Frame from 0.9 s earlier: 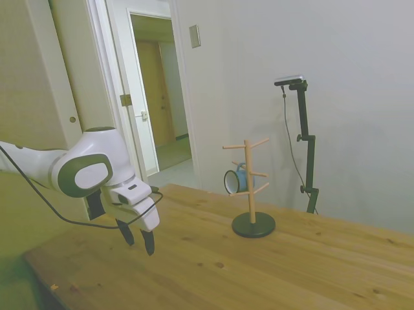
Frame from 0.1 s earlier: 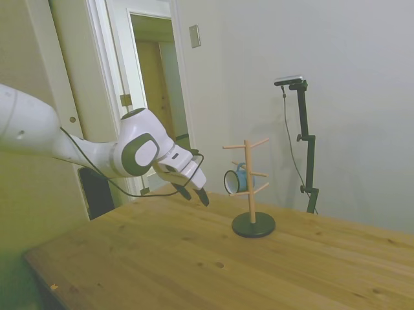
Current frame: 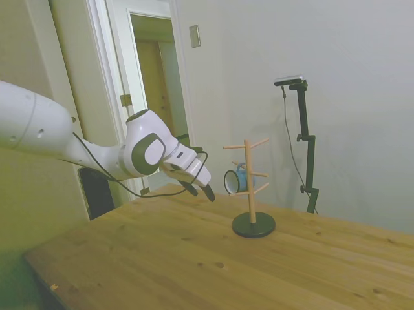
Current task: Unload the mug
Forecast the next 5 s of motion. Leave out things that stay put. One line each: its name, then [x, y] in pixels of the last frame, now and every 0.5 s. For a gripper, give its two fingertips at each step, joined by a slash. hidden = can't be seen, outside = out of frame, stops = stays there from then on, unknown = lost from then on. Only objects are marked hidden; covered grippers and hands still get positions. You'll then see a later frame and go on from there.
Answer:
blue enamel mug: [239, 180] [239, 180] [239, 180] [239, 180] [239, 180] [240, 180] [232, 177] [226, 173] [201, 179] [172, 214] [180, 247]
gripper: [212, 199]/[196, 194] [219, 183]/[206, 180] [232, 182]/[219, 178] [238, 184]/[226, 180] [239, 182]/[230, 180] [234, 179]/[229, 178] [228, 178]/[226, 178] [221, 171]/[221, 171] [201, 173]/[201, 173] [163, 211]/[163, 211] [172, 243]/[172, 243]

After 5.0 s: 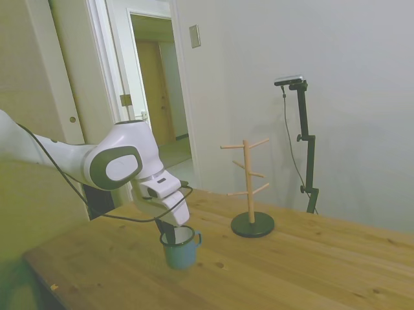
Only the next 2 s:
blue enamel mug: [180, 247] [197, 263] [199, 266] stops
gripper: [172, 243]/[172, 243] [188, 257]/[188, 257] [191, 261]/[191, 261] [191, 262]/[191, 262] [191, 259]/[185, 256]

